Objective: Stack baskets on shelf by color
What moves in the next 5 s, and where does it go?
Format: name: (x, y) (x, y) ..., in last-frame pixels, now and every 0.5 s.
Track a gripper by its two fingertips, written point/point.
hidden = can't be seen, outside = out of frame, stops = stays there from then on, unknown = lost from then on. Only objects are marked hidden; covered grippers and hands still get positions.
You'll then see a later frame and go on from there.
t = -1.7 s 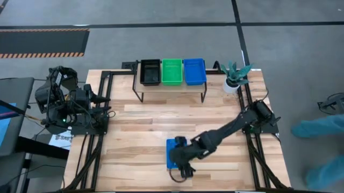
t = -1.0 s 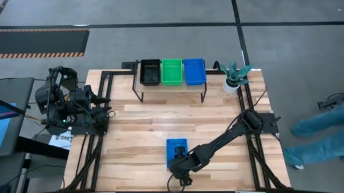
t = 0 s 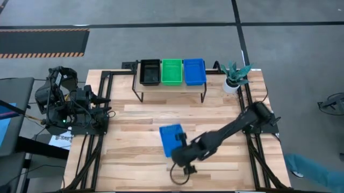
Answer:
blue plastic basket: (173, 140) (180, 112) (188, 84) (194, 62) (195, 64) (195, 65) (195, 68) (195, 71) stops
robot's left gripper: (111, 101)/(112, 108) (111, 101)/(112, 108) (111, 101)/(112, 108) (111, 101)/(112, 108) (111, 100)/(112, 107) (111, 100)/(112, 107) (111, 100)/(112, 107) (111, 100)/(112, 107) (111, 98)/(112, 105) (111, 109)/(111, 116) (108, 89)/(108, 95)
robot's right gripper: (176, 157)/(176, 157) (187, 96)/(187, 96) (193, 77)/(193, 77) (194, 75)/(194, 75) (194, 77)/(194, 77) (196, 78)/(196, 77) (196, 79)/(196, 76) (195, 79)/(195, 73) (193, 77)/(194, 69) (201, 82)/(201, 74) (215, 89)/(213, 80)

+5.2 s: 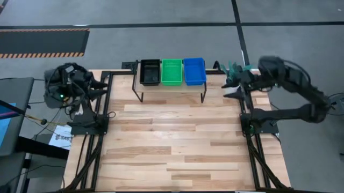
robot's left gripper: (109, 86)/(108, 91) (117, 101)/(116, 104) (71, 152)/(62, 156) (80, 142)/(72, 147) (101, 151)/(93, 156) (117, 146)/(111, 151) (127, 135)/(123, 141) (131, 128)/(127, 134) (133, 122)/(130, 128) (135, 108)/(135, 113) (134, 107)/(135, 112)
robot's right gripper: (222, 96)/(220, 87) (223, 101)/(222, 94) (221, 106)/(219, 99) (221, 115)/(218, 107) (218, 119)/(215, 111) (212, 115)/(212, 108) (215, 106)/(215, 98) (214, 108)/(215, 101) stops

